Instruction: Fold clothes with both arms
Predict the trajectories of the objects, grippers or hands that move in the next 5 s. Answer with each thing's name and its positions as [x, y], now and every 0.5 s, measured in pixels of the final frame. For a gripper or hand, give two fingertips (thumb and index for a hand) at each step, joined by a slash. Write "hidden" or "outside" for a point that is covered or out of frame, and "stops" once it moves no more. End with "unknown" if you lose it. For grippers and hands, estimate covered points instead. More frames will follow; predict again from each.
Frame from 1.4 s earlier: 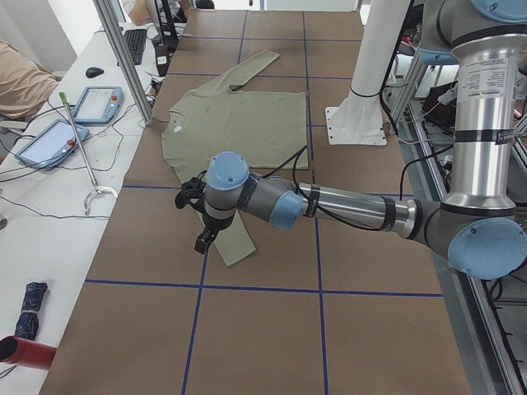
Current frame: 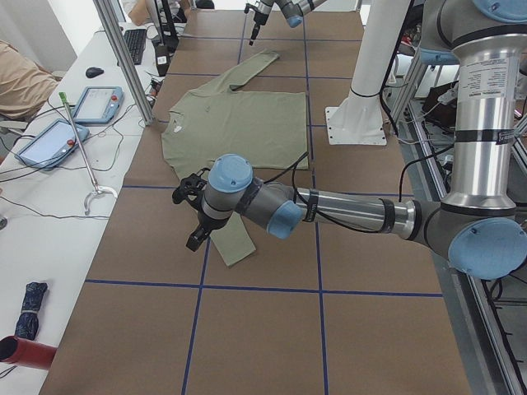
robot's right gripper: [251, 46]/[252, 42] [260, 52]/[261, 48] [262, 52]/[263, 47] [263, 53]/[264, 48] [263, 53]/[264, 49] stops

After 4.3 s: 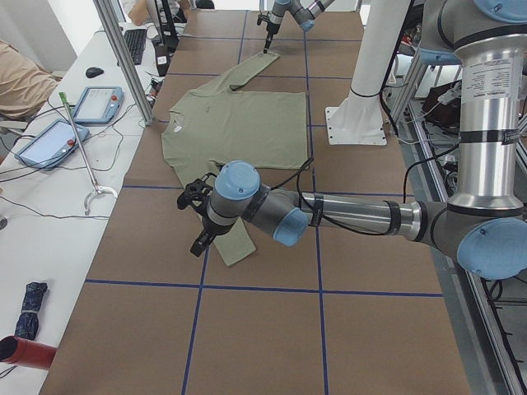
robot's left gripper: [199, 251]/[218, 228] [199, 251]/[218, 228] [198, 251]/[217, 228] [198, 250]/[217, 228] [198, 250]/[217, 228] [198, 251]/[217, 228] [199, 255]/[217, 232] [199, 260]/[218, 236] [199, 263]/[217, 238] [198, 263]/[216, 239] [192, 254]/[212, 232]
robot's right gripper: [265, 54]/[265, 50] [264, 54]/[265, 52] [263, 52]/[263, 52] [258, 48]/[258, 48] [240, 50]/[241, 49] [218, 68]/[219, 67] [201, 91]/[201, 91] [208, 113]/[209, 113] [207, 119]/[207, 119] [200, 123]/[205, 113] [196, 103]/[203, 89]

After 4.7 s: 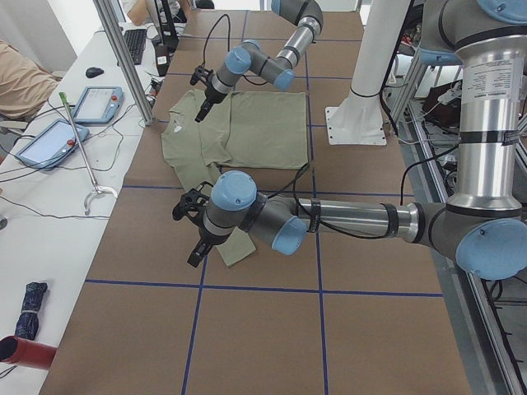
robot's left gripper: [196, 260]/[214, 236] [194, 255]/[213, 233] [220, 252]/[237, 232] [237, 256]/[254, 239] [244, 255]/[261, 240] [243, 256]/[257, 244] [244, 255]/[256, 245] [249, 247]/[250, 247] [236, 232]/[237, 231] [199, 187]/[200, 186] [182, 128]/[182, 127]
robot's right gripper: [197, 120]/[204, 107] [197, 86]/[203, 74] [206, 49]/[206, 39] [226, 30]/[225, 22] [239, 25]/[238, 18] [241, 24]/[240, 17] [241, 24]/[240, 17] [241, 24]/[240, 17] [242, 22]/[241, 14] [249, 17]/[246, 9] [252, 16]/[248, 8]

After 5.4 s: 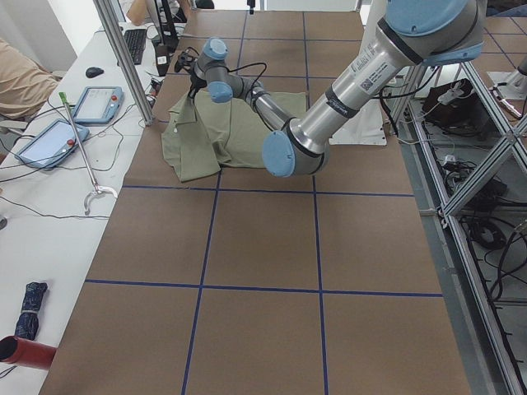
human hand on the left: outside outside outside outside outside [28, 104]/[30, 110] [28, 112]/[27, 120] [27, 120]/[24, 130] [28, 122]/[22, 132] [30, 120]/[23, 131] [32, 118]/[24, 128]
robot's left gripper: [191, 97]/[191, 97] [217, 91]/[217, 91] [233, 87]/[233, 86] [227, 92]/[235, 80] [209, 111]/[220, 99] [200, 132]/[214, 120] [197, 145]/[214, 133] stops
robot's right gripper: [251, 15]/[249, 7] [251, 15]/[249, 7] [251, 15]/[248, 7] [250, 16]/[246, 8] [236, 27]/[231, 21] [229, 57]/[224, 48] [221, 90]/[217, 78] [226, 108]/[223, 97] [228, 113]/[225, 104] [228, 116]/[225, 107] [227, 115]/[226, 110]

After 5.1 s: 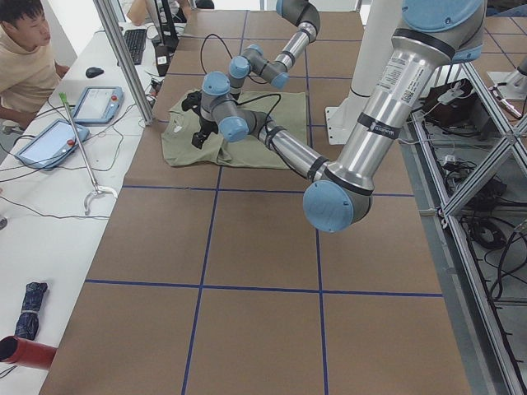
human hand on the left: [32, 118]/[25, 128] [33, 116]/[26, 126] [34, 115]/[28, 124] [35, 114]/[30, 123] stops
robot's left gripper: [200, 148]/[215, 134] [200, 147]/[215, 134] [201, 147]/[215, 133] [201, 147]/[216, 133] [201, 147]/[216, 133] [216, 147]/[226, 130] [254, 146]/[260, 127] [286, 157]/[285, 142] [300, 170]/[297, 157] [305, 170]/[302, 158] [307, 170]/[304, 159]
robot's right gripper: [227, 114]/[226, 111] [225, 110]/[225, 110] [222, 96]/[222, 96] [222, 89]/[222, 89] [222, 91]/[221, 88] [234, 91]/[232, 81] [268, 82]/[268, 75] [288, 83]/[290, 78] [293, 83]/[296, 79] stops

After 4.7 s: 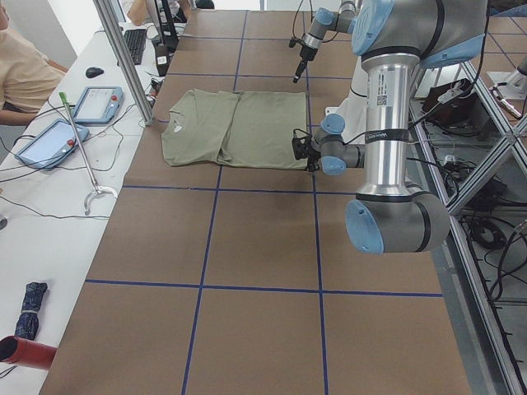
olive green long-sleeve shirt: [234, 129] [234, 129] [234, 129] [234, 129] [234, 129] [234, 128] [234, 127] [234, 127] [234, 127] [238, 127] [248, 127]
human hand on the left: [36, 114]/[32, 123] [36, 114]/[32, 123] [36, 114]/[32, 123] [37, 113]/[33, 121] [42, 105]/[41, 113] [54, 91]/[57, 98] [63, 80]/[70, 86] stops
robot's left gripper: [306, 170]/[303, 159] [307, 170]/[305, 159] [307, 170]/[305, 160] [307, 169]/[305, 162] [306, 164]/[306, 162] [306, 152]/[306, 152] [307, 147]/[307, 147] [307, 147]/[307, 147] [307, 148]/[307, 147] [308, 145]/[308, 145] [327, 118]/[327, 117]
robot's right gripper: [294, 84]/[297, 79] [294, 84]/[297, 79] [294, 84]/[297, 80] [294, 84]/[297, 80] [294, 88]/[297, 83] [298, 92]/[303, 88] [300, 94]/[304, 90] [302, 96]/[305, 92] [302, 97]/[304, 95] [302, 89]/[302, 89] [312, 59]/[312, 59]

